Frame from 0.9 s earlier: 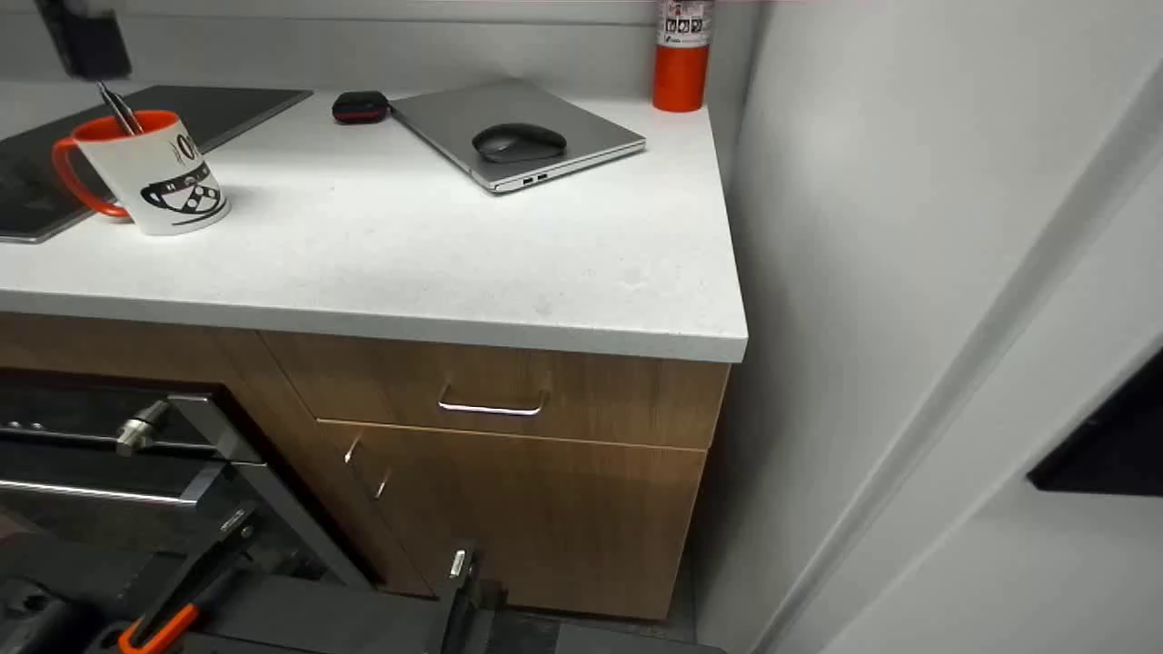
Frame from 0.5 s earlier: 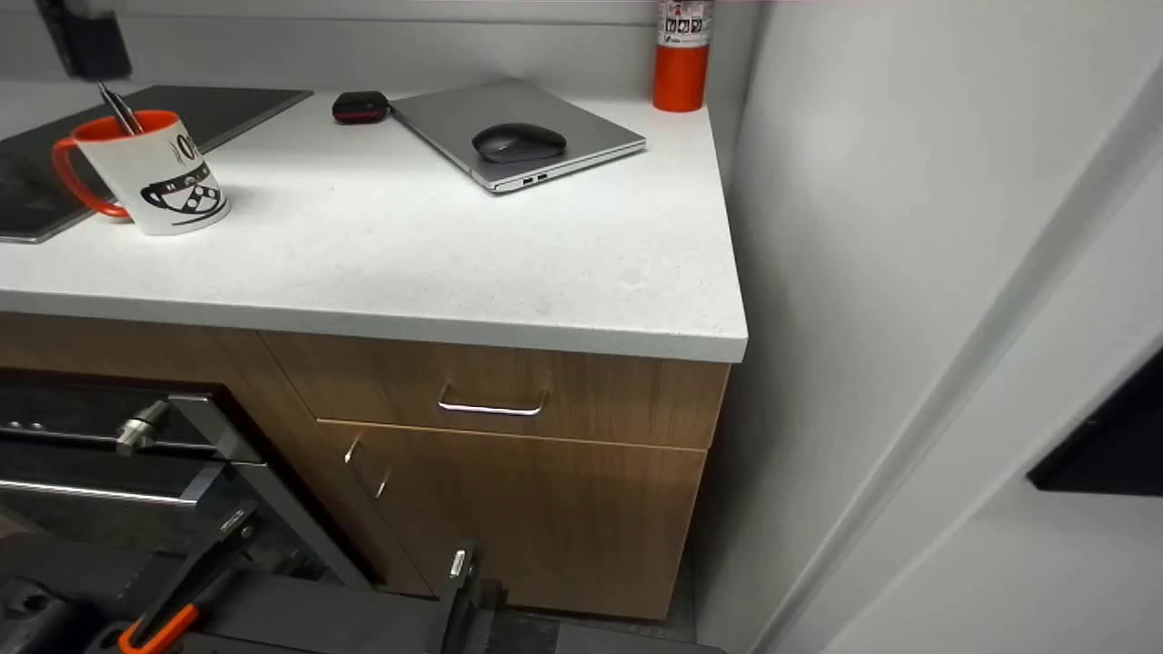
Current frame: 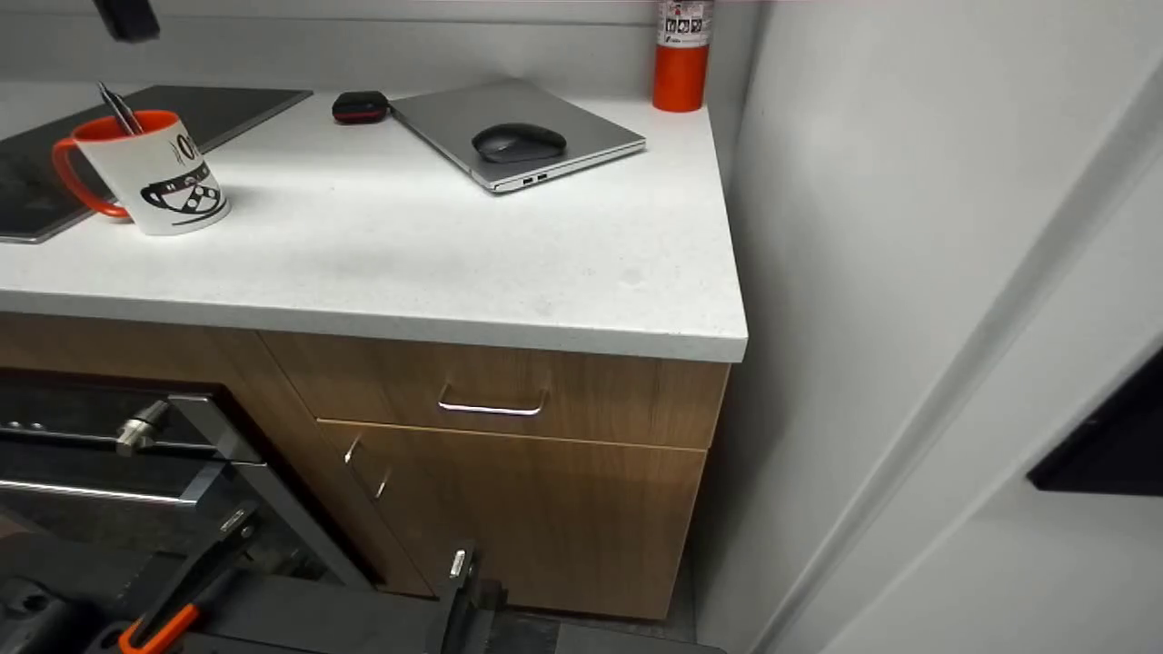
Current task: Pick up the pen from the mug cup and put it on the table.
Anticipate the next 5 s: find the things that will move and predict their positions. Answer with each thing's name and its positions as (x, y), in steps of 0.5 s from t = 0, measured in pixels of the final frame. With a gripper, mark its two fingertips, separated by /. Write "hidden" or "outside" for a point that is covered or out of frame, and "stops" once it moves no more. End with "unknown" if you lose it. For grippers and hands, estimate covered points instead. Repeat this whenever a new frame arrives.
black and silver pen: (145, 145) (145, 145) (145, 145) (145, 145) (145, 145) (145, 145) (145, 145) (145, 145) (141, 146) (109, 146) (85, 81)
white and orange printed mug: (151, 173) (151, 173) (151, 173) (151, 173) (151, 173) (151, 173) (151, 173) (151, 173) (144, 173) (95, 178) (95, 178)
gripper: (134, 30)/outside (60, 7)/outside (70, 7)/outside (171, 47)/(53, 23) (172, 55)/(60, 33) (158, 65)/(42, 48) (158, 75)/(41, 62) (156, 83)/(38, 77) (132, 102)/(80, 100) (109, 95)/(89, 94) (90, 13)/(73, 11)

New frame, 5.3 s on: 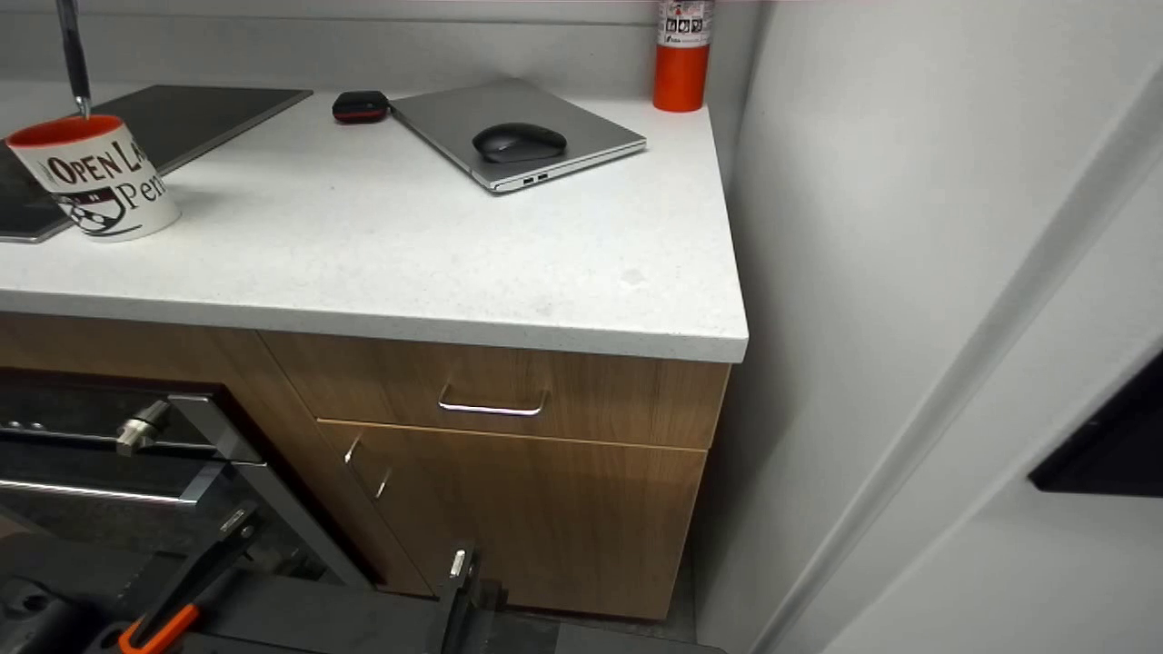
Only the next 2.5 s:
black and silver pen: (73, 45) (146, 100) (220, 154) (249, 188) (225, 203) (225, 203)
gripper: outside outside (237, 100)/(225, 98) (286, 147)/(272, 144) (318, 139)/(263, 126) (322, 131)/(249, 112)

